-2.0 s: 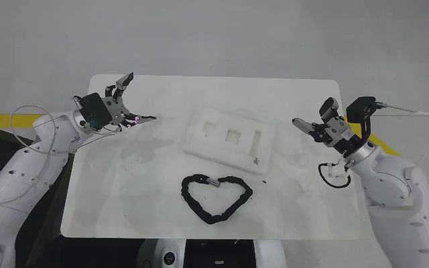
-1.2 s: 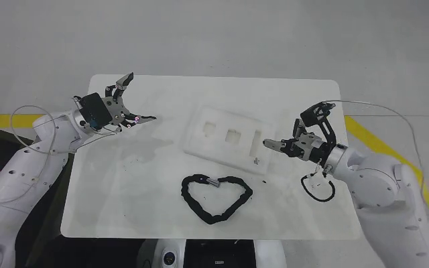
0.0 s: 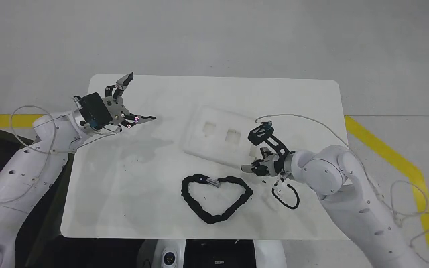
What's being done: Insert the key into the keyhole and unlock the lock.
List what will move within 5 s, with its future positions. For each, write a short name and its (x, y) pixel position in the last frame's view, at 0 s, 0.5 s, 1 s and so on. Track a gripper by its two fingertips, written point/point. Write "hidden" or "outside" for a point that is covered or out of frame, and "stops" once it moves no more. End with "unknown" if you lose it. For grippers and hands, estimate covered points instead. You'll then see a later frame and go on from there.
small metal key: (256, 161) (256, 161) (256, 161) (257, 159) (263, 153) (258, 146) (257, 141) stops
robot's left gripper: (131, 72)/(156, 120) (131, 72)/(156, 120) (131, 72)/(156, 120) (131, 72)/(156, 120) (131, 72)/(156, 120) (131, 72)/(156, 120) (131, 72)/(156, 120) (133, 73)/(157, 121) (172, 113)/(180, 162) (203, 150)/(194, 195) (215, 170)/(197, 209)
robot's right gripper: (240, 171)/(261, 155) (247, 167)/(257, 160) (252, 163)/(256, 160) (256, 159)/(256, 158) (264, 152)/(264, 152) (259, 145)/(259, 145) (261, 140)/(261, 140) stops

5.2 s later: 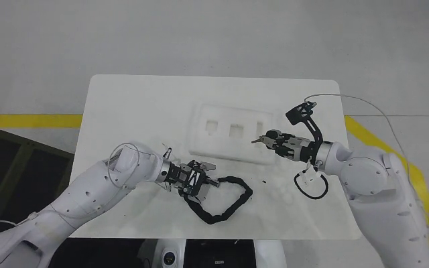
small metal key: (258, 140) (258, 140) (258, 140) (258, 140) (256, 142) (242, 148) (229, 151) (211, 152) (200, 154) (198, 155) (195, 157)
black chain lock: (217, 196) (217, 196) (217, 196) (217, 196) (217, 191) (205, 173) (197, 165) (194, 170) (193, 173) stops
robot's left gripper: (214, 164)/(199, 203) (216, 162)/(202, 201) (215, 168)/(205, 197) (214, 178)/(213, 181) (218, 167)/(218, 170) (205, 143)/(205, 147) (193, 135)/(193, 139) (186, 148)/(187, 151) (182, 153)/(183, 156) (182, 153)/(183, 156) (179, 156)/(179, 159)
robot's right gripper: (262, 139)/(262, 139) (262, 139)/(262, 139) (262, 139)/(262, 139) (262, 139)/(262, 139) (260, 141)/(260, 141) (246, 147)/(246, 147) (234, 149)/(234, 149) (216, 150)/(216, 150) (205, 154)/(205, 153) stops

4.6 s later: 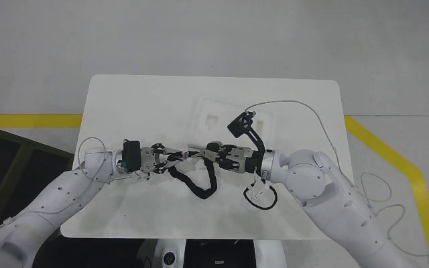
small metal key: (198, 155) (194, 158) (190, 159) (186, 158) (185, 157) (183, 156) (182, 157) (181, 158) (183, 158) (189, 156) (192, 152)
robot's right gripper: (203, 153)/(203, 153) (203, 153)/(203, 153) (195, 161)/(195, 161) (189, 156)/(189, 156) (187, 157)/(188, 156) (186, 157)/(186, 156) (181, 162)/(181, 161) (173, 165)/(180, 159) (174, 181)/(201, 145) (200, 192)/(208, 144) (203, 188)/(212, 139)

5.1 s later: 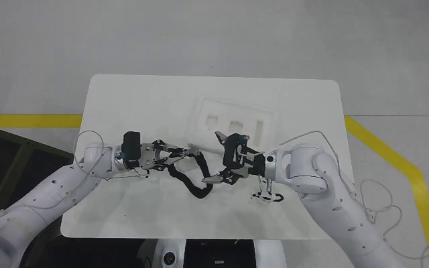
small metal key: (192, 151) (194, 155) (195, 157) (194, 157) (194, 157) (195, 159) (195, 160) (195, 162) stops
black chain lock: (190, 172) (192, 175) (192, 176) (192, 176) (193, 177) (194, 178) (195, 179) stops
robot's left gripper: (183, 150)/(184, 154) (185, 154)/(185, 158) (187, 156)/(187, 160) (187, 156)/(187, 160) (187, 155)/(187, 159) (188, 157)/(188, 161) stops
robot's right gripper: (203, 185)/(213, 138) (205, 156)/(205, 154) (199, 157)/(199, 156) (200, 155)/(200, 155) (202, 180)/(202, 147) (197, 174)/(197, 148) (195, 167)/(194, 155) (192, 169)/(192, 160) (190, 168)/(192, 160) (190, 169)/(192, 162) (191, 185)/(201, 145)

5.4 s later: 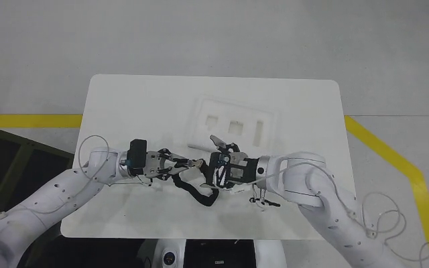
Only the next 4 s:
small metal key: (196, 163) (195, 163) (193, 163) (189, 161) (177, 152) (177, 148) stops
black chain lock: (196, 182) (196, 182) (195, 183) (192, 182) (182, 176) (176, 172) stops
robot's left gripper: (189, 161)/(189, 164) (189, 161)/(189, 165) (188, 161)/(188, 164) (184, 157)/(184, 161) (163, 145)/(163, 148) (164, 146)/(165, 149) (160, 124)/(166, 157) (137, 90)/(153, 136) (128, 80)/(148, 129)
robot's right gripper: (202, 190)/(211, 140) (195, 166)/(196, 159) (195, 165)/(195, 164) (194, 168)/(195, 164) (207, 181)/(222, 140) (213, 179)/(229, 138) (223, 171)/(240, 131) (252, 146)/(282, 110) (281, 128)/(322, 98)

